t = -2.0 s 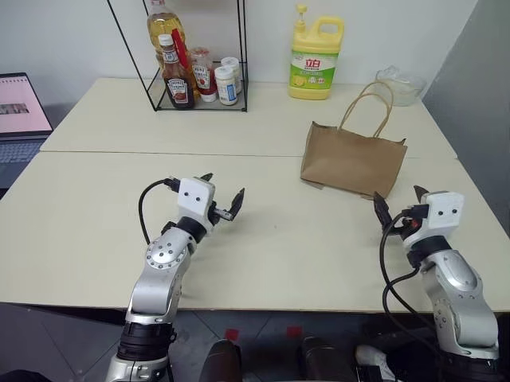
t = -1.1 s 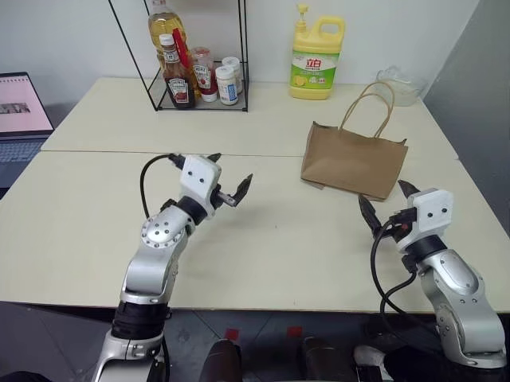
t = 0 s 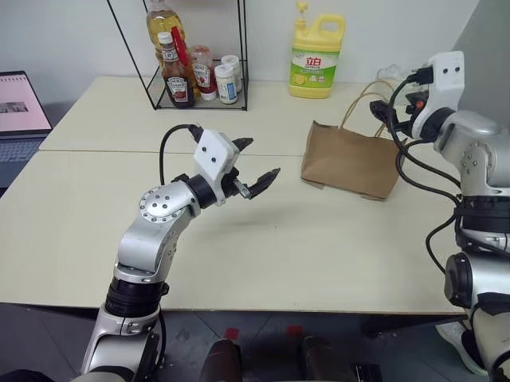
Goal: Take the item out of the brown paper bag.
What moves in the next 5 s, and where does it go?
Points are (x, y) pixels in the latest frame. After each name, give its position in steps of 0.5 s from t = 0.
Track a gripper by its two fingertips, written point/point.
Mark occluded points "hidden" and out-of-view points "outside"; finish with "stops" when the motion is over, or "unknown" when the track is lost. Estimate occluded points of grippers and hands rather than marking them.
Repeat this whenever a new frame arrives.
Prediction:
brown paper bag: (353, 157) (353, 157) (354, 156) (351, 149) (307, 135) (256, 153) (257, 152) (257, 150) (256, 151) (261, 150) (266, 149)
left gripper: (254, 139)/(280, 168) (257, 141)/(282, 169) (254, 142)/(280, 172) (232, 147)/(261, 173) (200, 165)/(233, 184) (187, 187)/(221, 205) (193, 182)/(226, 201) (197, 182)/(230, 201) (208, 182)/(240, 202) (211, 167)/(240, 186) (211, 116)/(222, 128)
right gripper: (371, 103)/(402, 97) (366, 96)/(394, 90) (376, 87)/(381, 84) (358, 73)/(362, 71) (313, 60)/(317, 57) (252, 72)/(256, 70) (245, 79)/(249, 76) (245, 76)/(249, 73) (242, 86)/(255, 77) (265, 128)/(283, 99) (295, 177)/(316, 154)

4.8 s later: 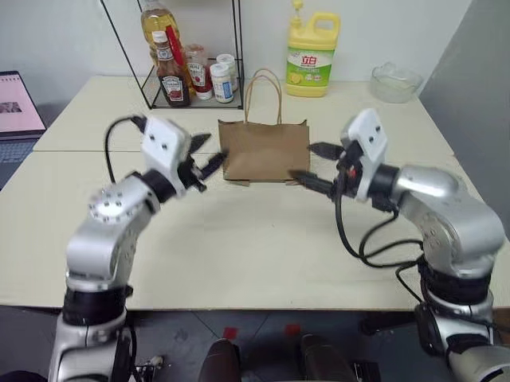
brown paper bag: (265, 149) (269, 148) (268, 157) (268, 167) (269, 188) (273, 196) (274, 200) (273, 200) (273, 199) (274, 199) (276, 196)
left gripper: (211, 134)/(227, 151) (212, 90)/(215, 94) (220, 121)/(223, 125) (229, 152)/(231, 156) (237, 193)/(236, 200) (246, 218)/(238, 235) (263, 233)/(249, 251) (276, 231)/(268, 240) (280, 223)/(278, 226) (279, 218)/(277, 222) (284, 194)/(282, 197)
right gripper: (288, 173)/(309, 147) (304, 184)/(327, 164) (310, 201)/(332, 180) (317, 219)/(337, 196) (317, 234)/(335, 208) (310, 254)/(325, 224) (303, 267)/(317, 235) (301, 283)/(310, 248) (286, 288)/(288, 252) (269, 282)/(269, 259) (266, 275)/(266, 267)

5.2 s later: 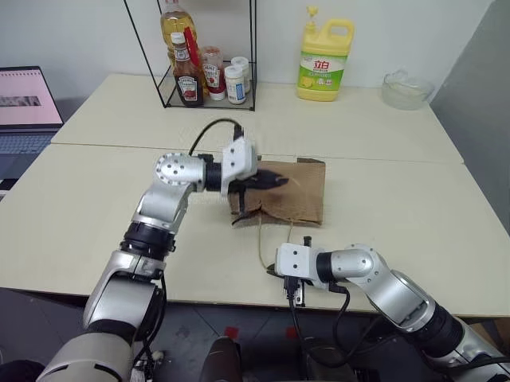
brown paper bag: (277, 193) (277, 191) (275, 184) (277, 181) (277, 189) (275, 189) (274, 189) (275, 190) (277, 190) (275, 186) (273, 182)
left gripper: (288, 178)/(287, 181) (288, 140)/(287, 144) (288, 107)/(288, 111) (295, 99)/(294, 102) (288, 123)/(288, 127) (287, 119)/(286, 123) (285, 115)/(284, 119) (285, 112)/(284, 116) (285, 111)/(284, 115) (281, 111)/(281, 115) (277, 111)/(277, 114)
right gripper: (267, 272)/(267, 268) (268, 270)/(268, 266) (270, 265)/(270, 261) (269, 265)/(269, 261) (284, 267)/(287, 236) (272, 239)/(278, 208) (261, 215)/(268, 184) (259, 206)/(264, 177) (263, 207)/(264, 178) (261, 205)/(262, 178) (259, 203)/(261, 178)

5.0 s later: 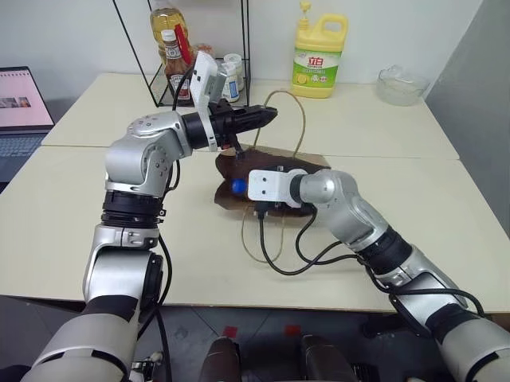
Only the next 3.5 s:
brown paper bag: (273, 182) (273, 182) (273, 183) (275, 184) (276, 182) (277, 181) (282, 176) (292, 165)
orange drink bottle with blue cap: (269, 191) (273, 168) (279, 141) (300, 112) (339, 154) (378, 196) (395, 216) (397, 217)
left gripper: (277, 111)/(277, 114) (278, 112)/(278, 115) (280, 113)/(279, 117) (281, 113)/(280, 117) (281, 113)/(280, 117) (281, 113)/(280, 117) (278, 110)/(282, 118) (270, 101)/(286, 122)
right gripper: (259, 203)/(261, 178) (262, 181)/(270, 154) (267, 154)/(281, 125) (285, 128)/(306, 94) (325, 171)/(339, 137) (366, 214)/(371, 179) (364, 221)/(375, 183) (338, 186)/(364, 146)

